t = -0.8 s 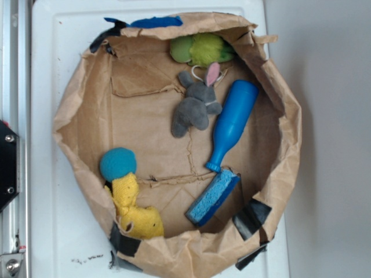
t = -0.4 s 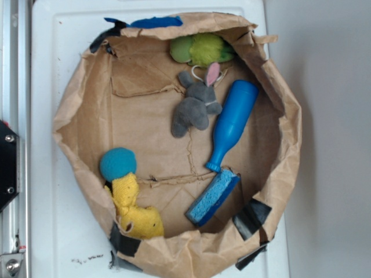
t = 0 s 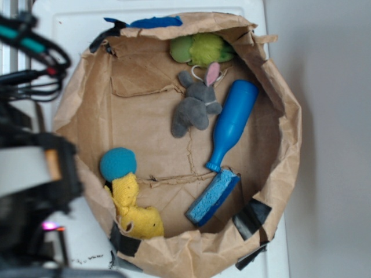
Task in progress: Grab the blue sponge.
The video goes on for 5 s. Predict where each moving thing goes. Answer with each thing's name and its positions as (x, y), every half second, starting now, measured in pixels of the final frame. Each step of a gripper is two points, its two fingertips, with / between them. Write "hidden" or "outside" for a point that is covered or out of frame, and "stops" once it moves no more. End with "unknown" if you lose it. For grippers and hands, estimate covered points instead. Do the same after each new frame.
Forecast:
black robot gripper: outside outside (231, 90)/(231, 182) (228, 97)/(228, 187) (196, 106)/(197, 184) (171, 127)/(180, 191) (159, 151)/(177, 206) (179, 161)/(203, 211) (196, 162)/(217, 211) (200, 164)/(221, 211) (200, 175)/(222, 212)

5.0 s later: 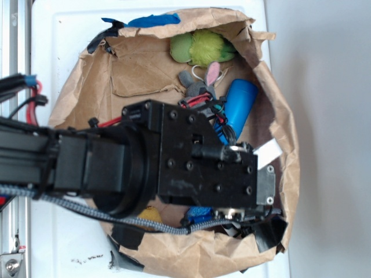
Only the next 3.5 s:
blue sponge: (213, 197) hidden hidden hidden hidden (187, 166) (172, 122) (158, 110)
black robot gripper: (200, 175)/(222, 212) (201, 180)/(222, 211) (202, 184)/(222, 210) (204, 186)/(220, 207) (201, 180)/(214, 200) (192, 150)/(205, 172) (182, 105)/(192, 131) (175, 92)/(183, 122)

